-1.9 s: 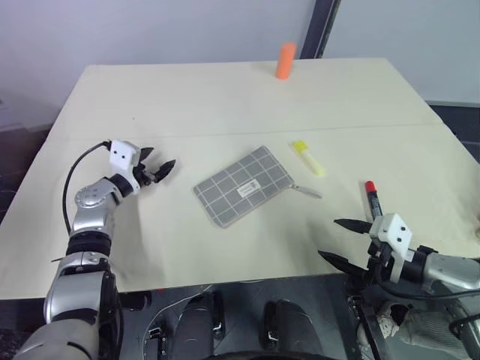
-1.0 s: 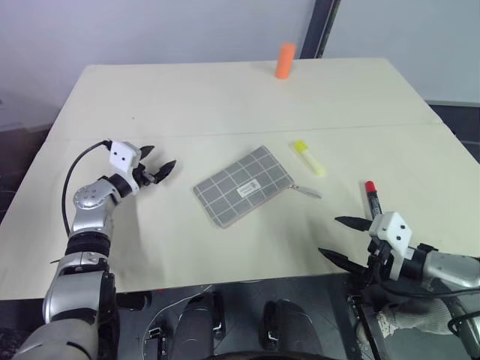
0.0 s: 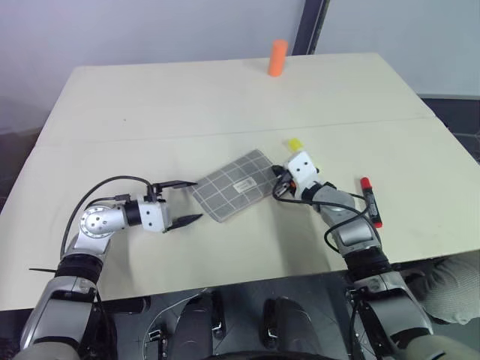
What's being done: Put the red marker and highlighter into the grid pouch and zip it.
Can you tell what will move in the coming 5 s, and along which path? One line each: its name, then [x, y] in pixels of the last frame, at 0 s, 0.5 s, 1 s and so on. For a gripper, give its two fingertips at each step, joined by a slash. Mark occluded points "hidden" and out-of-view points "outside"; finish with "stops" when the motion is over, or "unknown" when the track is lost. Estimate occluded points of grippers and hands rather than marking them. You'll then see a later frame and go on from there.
gray grid pouch: [239, 186] [239, 186] [239, 182] [236, 173] [236, 173] [238, 174] [239, 173] [241, 173] [243, 173] [242, 170] [244, 164]
left gripper: [198, 184]/[203, 214] [218, 190]/[214, 217] [227, 193]/[218, 209] [223, 187]/[215, 199] [223, 187]/[215, 199] [224, 187]/[215, 199] [227, 184]/[217, 197] [227, 187]/[217, 200] [230, 187]/[219, 200] [230, 185]/[220, 198] [231, 178]/[222, 190]
right gripper: [273, 166]/[271, 169] [274, 169]/[272, 171] [279, 168]/[272, 173] [311, 151]/[285, 169] [295, 172]/[278, 182] [260, 194]/[256, 197] [229, 192]/[225, 196] [223, 198]/[217, 203] [229, 204]/[222, 215] [280, 181]/[263, 207] [320, 161]/[297, 168]

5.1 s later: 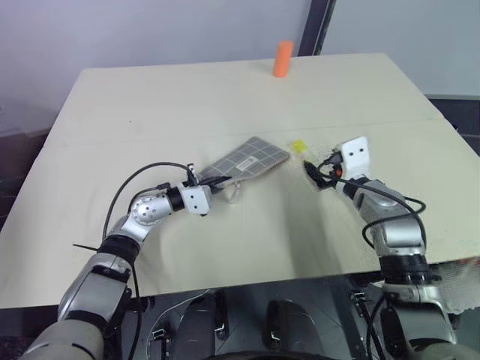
gray grid pouch: [244, 163] [242, 163] [243, 161] [244, 161] [245, 164] [253, 179] [257, 189] [250, 173] [259, 175] [263, 175] [265, 178]
yellow highlighter: [309, 157] [308, 155] [288, 176] [286, 182] [281, 186] [271, 193] hidden hidden hidden hidden hidden
red and black marker: hidden hidden [371, 202] [371, 202] [371, 202] [371, 202] [371, 202] [371, 202] [375, 204] [373, 194] [356, 181]
left gripper: [232, 177]/[223, 188] [229, 178]/[221, 189] [232, 175]/[224, 186] [233, 175]/[225, 186] [233, 180]/[223, 191] [239, 195]/[225, 205] [242, 199]/[228, 208] [229, 184]/[222, 193] [239, 189]/[230, 199] [244, 186]/[235, 195] [246, 188]/[236, 197]
right gripper: [328, 157]/[304, 160] [315, 167]/[309, 169] [306, 185]/[295, 194] [303, 190]/[293, 199] [295, 189]/[286, 200] [281, 187]/[275, 198] [262, 196]/[259, 202] [288, 178]/[271, 213] [379, 200]/[354, 197] [378, 205]/[359, 207] [364, 193]/[357, 196]

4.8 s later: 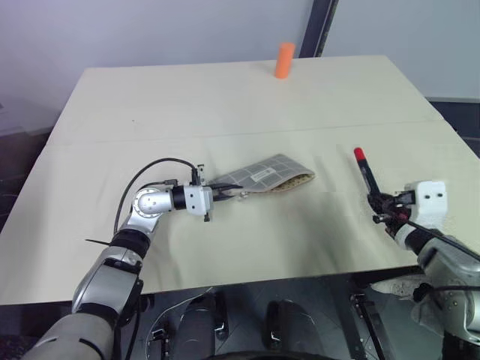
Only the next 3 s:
gray grid pouch: [263, 175] [269, 181] [276, 188] [278, 191] [288, 186] [299, 174] [289, 171]
red and black marker: [369, 177] [337, 187] [313, 194] hidden hidden hidden hidden
left gripper: [244, 187]/[235, 196] [249, 190]/[238, 200] [254, 194]/[241, 203] [255, 195]/[243, 204] [264, 189]/[254, 198] [276, 176]/[266, 186] [268, 177]/[257, 187]
right gripper: [375, 193]/[367, 195] [348, 193]/[342, 198] [316, 193]/[311, 201] [304, 180]/[291, 196] [309, 187]/[287, 210] [281, 194]/[266, 202] [302, 182]/[292, 184]

